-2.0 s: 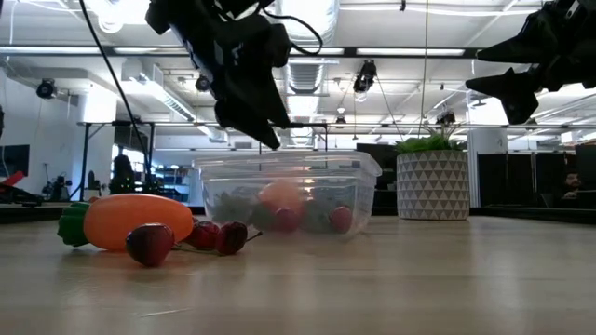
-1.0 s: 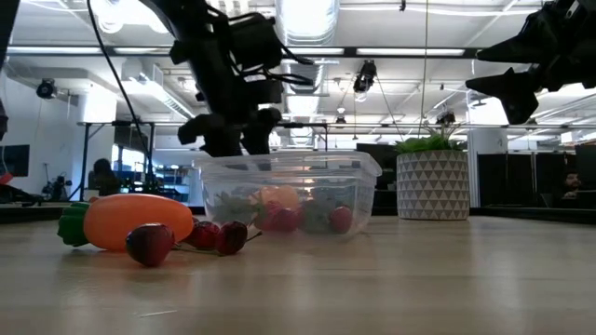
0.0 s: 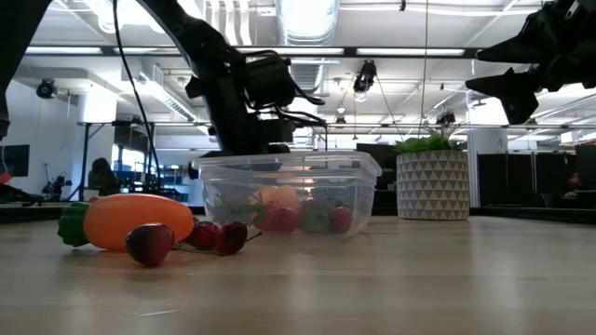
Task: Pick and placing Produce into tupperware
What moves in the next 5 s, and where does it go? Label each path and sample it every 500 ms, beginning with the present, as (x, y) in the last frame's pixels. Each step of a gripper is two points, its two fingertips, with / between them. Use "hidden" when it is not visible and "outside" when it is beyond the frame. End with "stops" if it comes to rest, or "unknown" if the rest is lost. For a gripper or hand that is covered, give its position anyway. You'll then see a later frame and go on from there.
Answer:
leafy red strawberry: hidden hidden hidden hidden hidden (268, 144) (274, 138) (278, 192) (269, 217) stops
robot's left gripper: (273, 210)/(255, 219) (279, 209)/(263, 217) (274, 217)/(265, 222) (272, 221)/(265, 225) (271, 205)/(267, 210) (281, 127)/(279, 123) (273, 135)/(270, 128) (267, 146)/(265, 135) (229, 168)/(217, 172) (242, 178)/(227, 183) (242, 205)/(228, 212)

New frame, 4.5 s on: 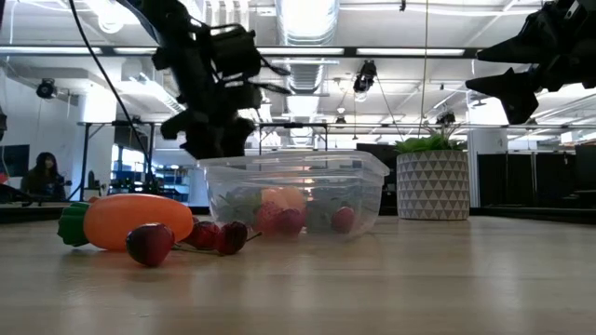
leafy red strawberry: hidden hidden hidden hidden (252, 167) (253, 177) (253, 187) (253, 193) stops
robot's left gripper: (242, 178)/(227, 183) (242, 205)/(228, 212) (238, 215)/(227, 221) (240, 215)/(235, 219) (264, 176)/(261, 177) (272, 135)/(265, 130) (247, 137)/(242, 139) (238, 177)/(227, 177) (238, 206)/(227, 210) (242, 211)/(233, 215) (238, 217)/(233, 220)

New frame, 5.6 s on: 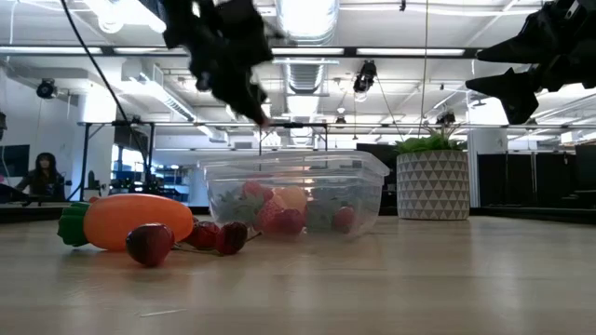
leafy red strawberry: (253, 193) (271, 203) (271, 203) (271, 203) (271, 203) (271, 203) (271, 203) (271, 203) hidden hidden hidden
leafy red strawberry: (261, 119) (260, 190) hidden hidden hidden hidden hidden hidden hidden hidden hidden
leafy red strawberry: hidden hidden hidden hidden hidden hidden (254, 120) (267, 119) (267, 180) (266, 195) (266, 195)
robot's left gripper: (267, 128)/(263, 125) (280, 133)/(275, 135) (218, 174)/(204, 176) (227, 194)/(219, 199) (223, 213)/(219, 218) (226, 213)/(223, 216) (247, 158)/(246, 157) (270, 114)/(265, 100) (240, 123)/(234, 108) (164, 186)/(127, 187) (169, 220)/(134, 227)

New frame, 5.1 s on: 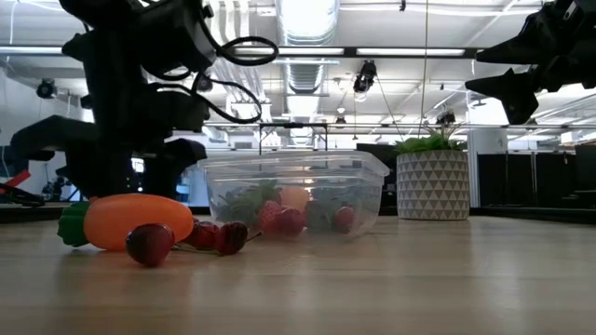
large toy carrot: (127, 222) (127, 222) (127, 222) (127, 222) (127, 222) (127, 222) (127, 222) (127, 222) (132, 219) (205, 91) (252, 148)
small red fruit: hidden hidden hidden (282, 183) (297, 200) (304, 207) (304, 207) (304, 207) (304, 207) (304, 207) hidden
robot's left gripper: (165, 228)/(129, 235) (169, 212)/(161, 215) (263, 109)/(255, 108) (288, 101)/(283, 99) (192, 131)/(171, 128) (163, 132)/(124, 117) (150, 163)/(104, 148) (153, 217)/(104, 218) (146, 240)/(101, 249) (207, 106)/(189, 101) (274, 132)/(269, 131)

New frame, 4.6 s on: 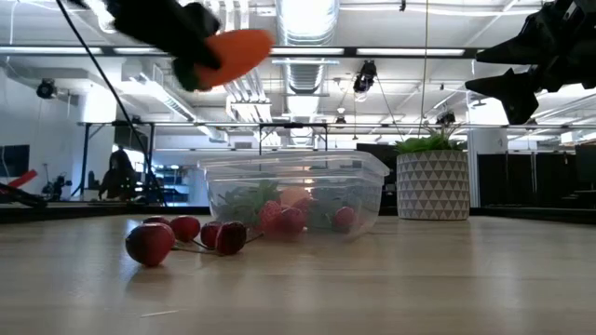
large toy carrot: (223, 60) (260, 170) (267, 193) stops
robot's left gripper: (236, 77)/(223, 70) (256, 128)/(251, 125) (160, 158)/(130, 153) (166, 199)/(149, 202) (163, 233)/(147, 240) (166, 236)/(157, 240) (188, 138)/(186, 137) (290, 137)/(295, 135) (215, 142)/(200, 136) (177, 186)/(174, 182) (193, 233)/(195, 232)

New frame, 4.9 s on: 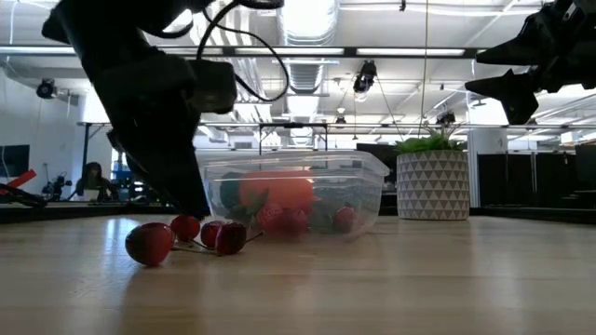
clear plastic container: (293, 196) (293, 196) (293, 196) (293, 196) (293, 196) (293, 196) (303, 196) (308, 196) (299, 187) (295, 189) (295, 193)
red cherry: (185, 228) (167, 192) (148, 155) (253, 173) hidden hidden hidden hidden hidden hidden hidden
red cherry: (215, 234) (215, 234) (215, 234) (215, 234) (215, 234) (215, 234) (228, 233) (237, 234) (227, 234) (224, 234) (230, 232)
robot's left gripper: (198, 221)/(201, 216) (189, 239)/(189, 241) (146, 225)/(142, 224) (272, 65)/(274, 53) (227, 102)/(205, 78) (223, 182)/(170, 189) (233, 226)/(208, 233) (246, 220)/(226, 225) (241, 235)/(220, 242) (231, 240)/(209, 246) (233, 237)/(218, 242)

